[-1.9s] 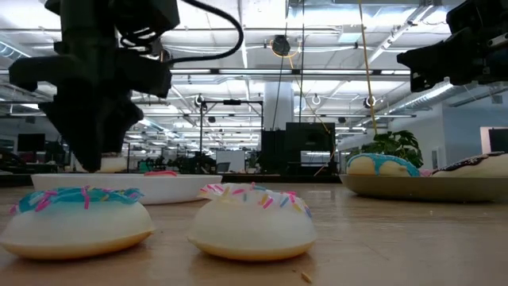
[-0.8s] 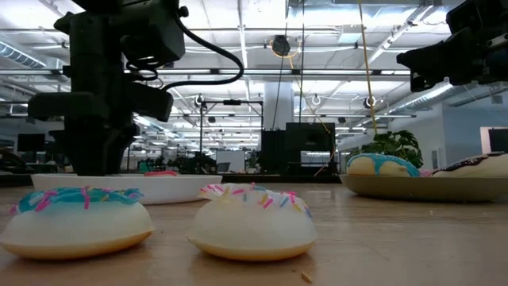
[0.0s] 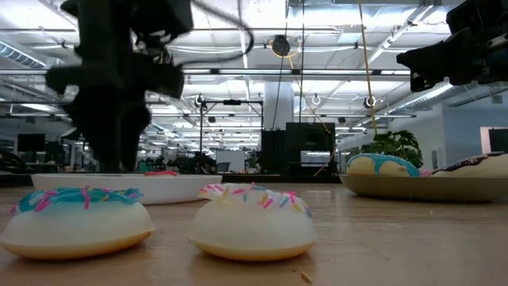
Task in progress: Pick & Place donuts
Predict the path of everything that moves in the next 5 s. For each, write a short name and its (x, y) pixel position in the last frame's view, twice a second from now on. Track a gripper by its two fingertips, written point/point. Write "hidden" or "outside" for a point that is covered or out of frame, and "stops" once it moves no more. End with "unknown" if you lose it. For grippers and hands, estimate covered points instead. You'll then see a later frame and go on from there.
robot's left gripper: (132, 174)/(112, 177) (152, 110)/(138, 98) (139, 98)/(138, 97) (171, 64)/(171, 64) (206, 75)/(206, 74) (187, 85)/(186, 84) (158, 85)/(157, 84) (164, 57)/(159, 52) (177, 58)/(163, 44) (202, 39)/(186, 22) (184, 88)/(139, 62)

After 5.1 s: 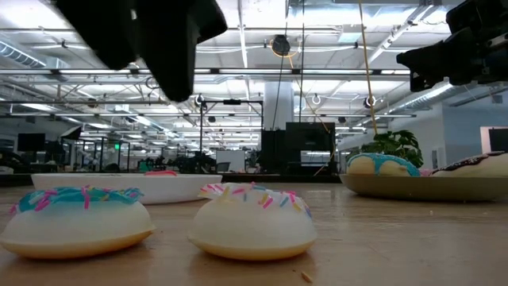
blue frosted sprinkle donut: (78, 223) (78, 223) (78, 223) (78, 223) (78, 223) (78, 223) (77, 222) (118, 101) (156, 3) (177, 23) (175, 121)
robot's left gripper: (185, 101)/(123, 72) (173, 128)/(46, 88) (165, 137)/outside (165, 192)/outside (160, 226)/outside (157, 227)/(15, 265) (138, 231)/(45, 256) (150, 165)/(81, 168) (177, 9)/outside (189, 21)/(179, 7) (188, 136)/(178, 132)

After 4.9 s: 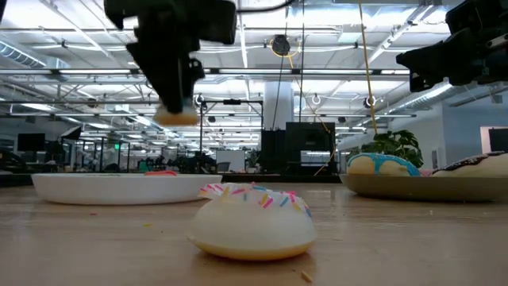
blue frosted sprinkle donut: (175, 114) (171, 152) (164, 170) (161, 176) (164, 182) (164, 184) (164, 184) (164, 184) (164, 184) hidden (164, 184)
robot's left gripper: (188, 123)/(177, 116) (181, 167)/(172, 168) (177, 177)/(164, 180) (171, 197)/(155, 202) (189, 174)/(170, 179) (227, 96)/(205, 81) (240, 1)/outside (322, 64)/(321, 60) (301, 127)/(249, 112) (302, 234)/(191, 281) (276, 241)/(207, 268)

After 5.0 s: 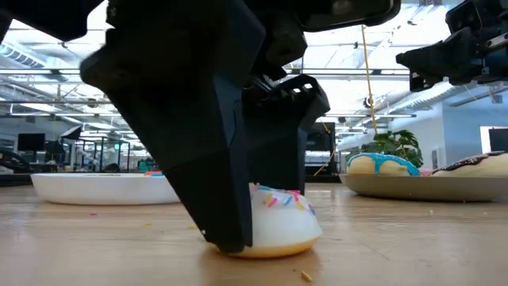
white frosted sprinkle donut: (260, 221) (201, 129) (170, 26) (141, 71) (140, 109) (129, 155) (110, 176) (110, 183) stops
robot's left gripper: (276, 241)/(207, 268) (242, 71)/(215, 51) (185, 39)/(173, 28) (155, 83)/(143, 73) (155, 120)/(143, 114) (139, 171)/(126, 169) (130, 183)/(110, 185) (141, 176)/(103, 179) (155, 45)/(142, 31) outside (101, 15)/(100, 14)

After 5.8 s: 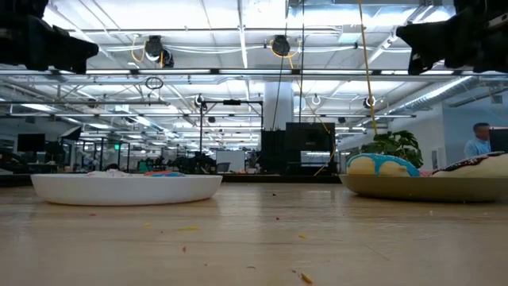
robot's left gripper: (97, 47)/(97, 47) (105, 68)/(105, 68) (114, 83)/(112, 82) (116, 80)/(111, 78) stops
robot's right gripper: (404, 42)/(404, 42) (397, 59)/(397, 59) (394, 51)/(394, 51) stops

